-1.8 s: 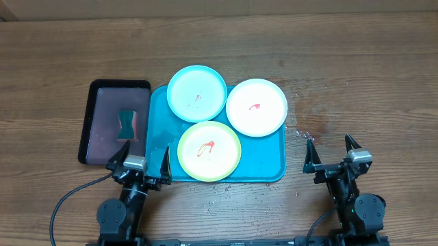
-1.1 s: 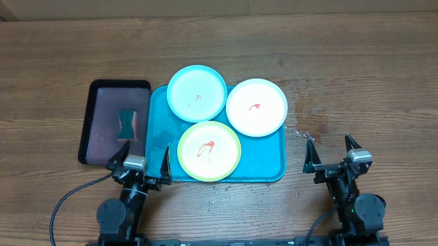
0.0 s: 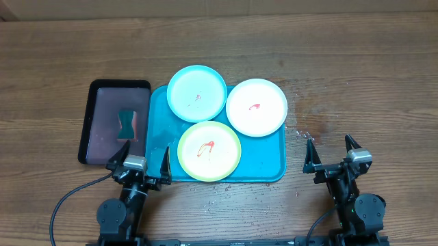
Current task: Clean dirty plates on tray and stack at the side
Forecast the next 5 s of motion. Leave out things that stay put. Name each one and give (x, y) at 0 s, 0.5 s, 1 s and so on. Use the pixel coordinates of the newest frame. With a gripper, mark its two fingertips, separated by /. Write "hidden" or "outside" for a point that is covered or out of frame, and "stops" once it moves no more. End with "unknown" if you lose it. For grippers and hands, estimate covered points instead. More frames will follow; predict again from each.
robot's left gripper: (131, 141)/(167, 148) (131, 141)/(167, 148) (131, 143)/(167, 148) (117, 145)/(156, 147) (115, 142)/(154, 142) (103, 117)/(143, 112) (107, 119)/(133, 113) (118, 125)/(136, 121) (128, 125)/(128, 125) (125, 118)/(125, 118) (128, 127)/(128, 127)
robot's right gripper: (309, 140)/(345, 136) (309, 140)/(345, 136) (310, 140)/(344, 136) (311, 132)/(347, 131) (302, 118)/(337, 117) (277, 115)/(308, 112) (256, 125)/(285, 119) stops

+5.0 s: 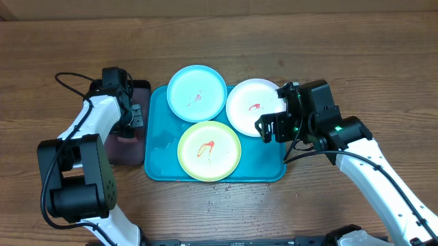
green and pink sponge: (127, 126) (125, 108) (116, 107) (118, 111) (123, 112) (150, 117) (185, 122) (197, 132) (209, 142) (215, 146) (216, 147)
robot's left gripper: (128, 127)/(128, 127) (119, 101)/(119, 101) (110, 110)/(110, 109) (122, 111)/(122, 111) (122, 110)/(122, 110) (148, 129)/(148, 129) (202, 120)/(202, 120) (219, 137)/(219, 137) (212, 143)/(212, 143) (210, 143)/(210, 143) (220, 143)/(220, 143)
robot's right gripper: (257, 126)/(286, 120) (257, 128)/(286, 122) (257, 128)/(286, 122) (257, 127)/(286, 121) (257, 127)/(286, 121) (245, 145)/(271, 140) (243, 153)/(257, 150) (236, 152)/(247, 148) (239, 158)/(246, 156) (245, 153)/(246, 153) (247, 154)/(248, 154)

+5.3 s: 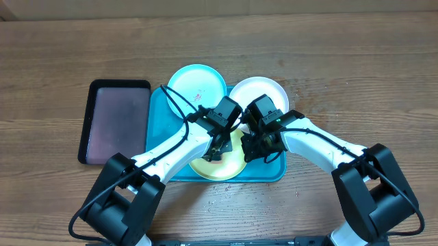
yellow-green plate: (218, 151) (218, 152) (218, 161) (220, 164) (220, 165) (219, 161) (222, 148) (224, 131) (214, 112) (205, 99) (215, 87)
green and pink sponge: (218, 149) (227, 139) (220, 149) (221, 146) (229, 160) (207, 144) (165, 131) (134, 126) (126, 131) (125, 130) (124, 126)
robot's left gripper: (212, 147)/(212, 147) (224, 134)/(224, 134) (216, 146)/(216, 146) (221, 145)/(221, 145) (227, 159)/(227, 159) (203, 139)/(204, 139) (165, 124)/(165, 124) (126, 122)/(127, 121) (127, 130)/(127, 130) (124, 129)/(124, 129) (123, 123)/(123, 122)
robot's right gripper: (247, 154)/(248, 154) (248, 154)/(249, 154) (247, 156)/(248, 156) (248, 156)/(249, 156) (248, 156)/(249, 156) (247, 159)/(252, 157) (249, 159)/(249, 159) (256, 117)/(256, 117) (244, 101)/(244, 101) (232, 98)/(232, 98) (245, 90)/(245, 90)

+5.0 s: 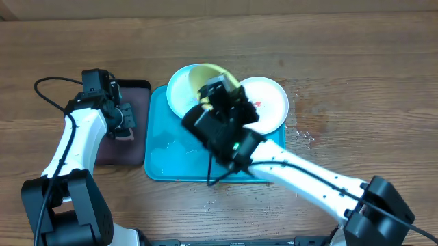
yellow-green plate: (215, 87) (284, 70) (337, 83) (320, 120) stops
robot's left gripper: (123, 123)/(123, 122) (123, 120)/(125, 119) (116, 125)/(138, 121) (118, 116)/(135, 113) (125, 115)/(131, 114) (115, 118)/(140, 114) (124, 132)/(137, 129) (118, 136)/(136, 133) (113, 134)/(144, 126) stops
robot's right gripper: (245, 90)/(245, 90) (319, 82)/(319, 82) (360, 106)/(360, 106) (341, 124)/(351, 134) (319, 110)/(332, 120) (272, 105)/(289, 106) (251, 103)/(269, 99) (255, 107)/(273, 103) (246, 87)/(267, 81) (221, 85)/(239, 76) (215, 88)/(227, 81)

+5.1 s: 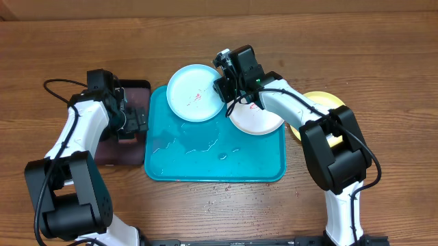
light blue plate: (196, 93) (197, 104) (200, 121) (201, 142) (201, 141) (201, 141) (201, 140) (201, 138) (201, 136) (197, 126) (195, 127)
green and pink sponge: (127, 128) (127, 128) (127, 128) (127, 128) (127, 128) (127, 128) (127, 127) (128, 126) (127, 124) (118, 117) (117, 112)
robot's left gripper: (114, 133)/(145, 126) (114, 133)/(145, 126) (114, 133)/(145, 126) (116, 132)/(143, 125) (117, 132)/(143, 125) (117, 129)/(141, 122) (121, 130)/(141, 125) (132, 128)/(132, 128) (127, 122)/(127, 122) (120, 119)/(120, 118) (121, 111)/(121, 111)
robot's right gripper: (216, 88)/(227, 81) (219, 90)/(224, 87) (227, 110)/(227, 110) (225, 127)/(227, 126) (227, 136)/(233, 134) (229, 136)/(230, 136) (226, 124)/(227, 124) (226, 124)/(227, 124) (225, 120)/(225, 120) (220, 109)/(220, 109) (218, 110)/(218, 110)

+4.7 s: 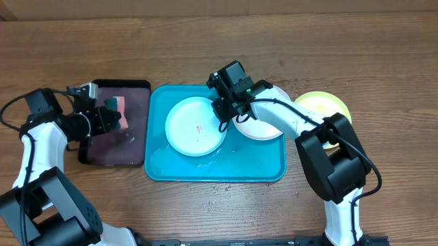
light blue plate: (196, 126) (195, 127) (196, 129) (200, 135) (201, 137) stops
green and pink sponge: (116, 113) (118, 111) (129, 112) (157, 119) (185, 125) (207, 131) (202, 138) (198, 138) (191, 135) (205, 141) (196, 135)
robot's left gripper: (119, 115)/(119, 115) (121, 111)/(121, 111) (121, 111)/(121, 111) (154, 122)/(154, 122) (203, 127)/(203, 127) (212, 129)/(212, 129) (200, 140)/(200, 140) (199, 139)/(200, 139) (193, 132)/(193, 132) (200, 144)/(200, 144) (188, 130)/(188, 130)
robot's right gripper: (219, 109)/(219, 109) (218, 110)/(218, 110) (219, 110)/(219, 110) (225, 120)/(225, 120) (224, 122)/(224, 122) stops

